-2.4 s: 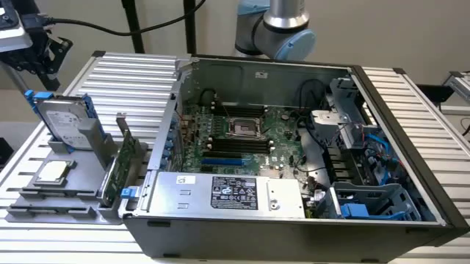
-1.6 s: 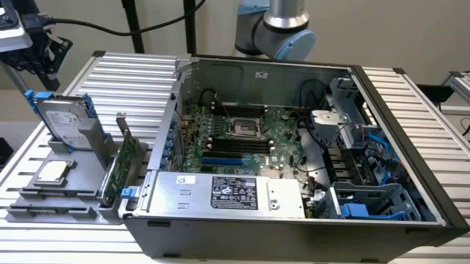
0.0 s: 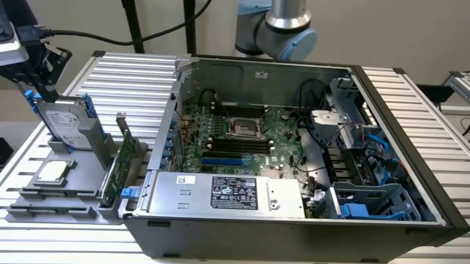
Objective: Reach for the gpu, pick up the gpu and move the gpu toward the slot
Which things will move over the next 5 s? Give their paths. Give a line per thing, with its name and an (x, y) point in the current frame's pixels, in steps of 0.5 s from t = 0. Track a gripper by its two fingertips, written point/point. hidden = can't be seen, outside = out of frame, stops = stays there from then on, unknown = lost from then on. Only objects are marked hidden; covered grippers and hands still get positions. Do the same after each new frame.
black two-finger gripper: (48, 101)/(54, 100) (52, 107)/(58, 106) (59, 114)/(65, 113) (66, 120)/(72, 118) (77, 127)/(83, 126) (85, 133)/(91, 132) (93, 137)/(98, 136) (94, 138)/(100, 136) (93, 138)/(101, 137) (90, 138)/(104, 137) (89, 140)/(105, 139)

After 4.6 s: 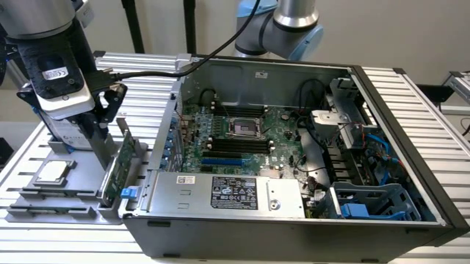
black two-finger gripper: (90, 138)/(104, 137) (89, 140)/(105, 139) (88, 143)/(106, 141) (87, 145)/(107, 143) (87, 147)/(108, 146) (89, 151)/(110, 149) (92, 154)/(112, 153) (94, 157)/(114, 156) (97, 160)/(116, 159) (100, 163)/(118, 162) (103, 166)/(120, 164)

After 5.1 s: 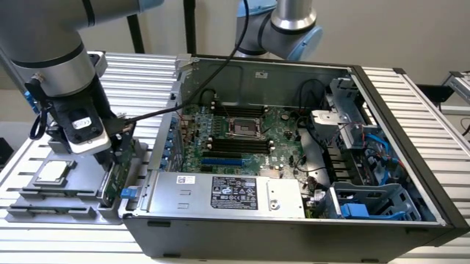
green graphics card: (117, 166) (117, 166) (117, 166) (117, 166) (117, 166) (117, 166) (117, 166) (116, 166) (115, 165) (114, 163) (113, 157)
black two-finger gripper: (104, 166)/(120, 165) (105, 167)/(121, 166) (106, 168)/(122, 167) (107, 169)/(122, 167) (107, 169)/(122, 168) (109, 169)/(120, 168) (109, 169)/(118, 167) (108, 167)/(117, 166) (106, 165)/(115, 164) (106, 161)/(115, 160) (106, 155)/(115, 153)

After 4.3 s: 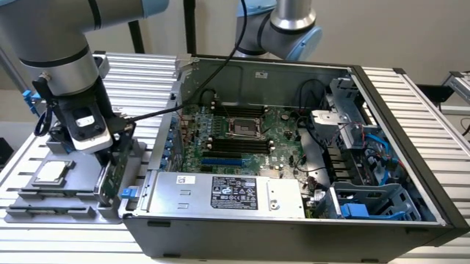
green graphics card: (114, 165) (113, 160) (113, 154) (113, 148) (115, 142) (120, 134) (126, 126) (134, 117) (146, 112) (162, 109) (177, 107)
black two-finger gripper: (106, 164)/(115, 163) (106, 157)/(115, 156) (106, 150)/(115, 149) (106, 143)/(116, 142) (108, 136)/(118, 134) (113, 126)/(124, 125) (119, 116)/(131, 115) (127, 104)/(140, 104) (140, 99)/(153, 99) (156, 98)/(169, 98) (172, 96)/(184, 96)

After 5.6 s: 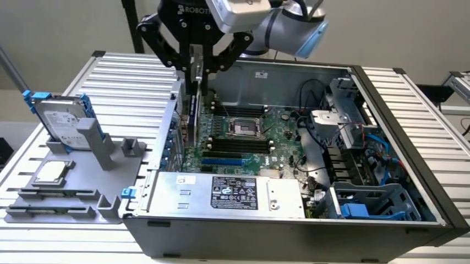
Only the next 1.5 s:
green graphics card: (195, 103) (213, 102) (227, 100) (240, 99)
black two-finger gripper: (192, 95)/(203, 95) (208, 95)/(220, 95) (222, 93)/(233, 93) (235, 92)/(246, 92)

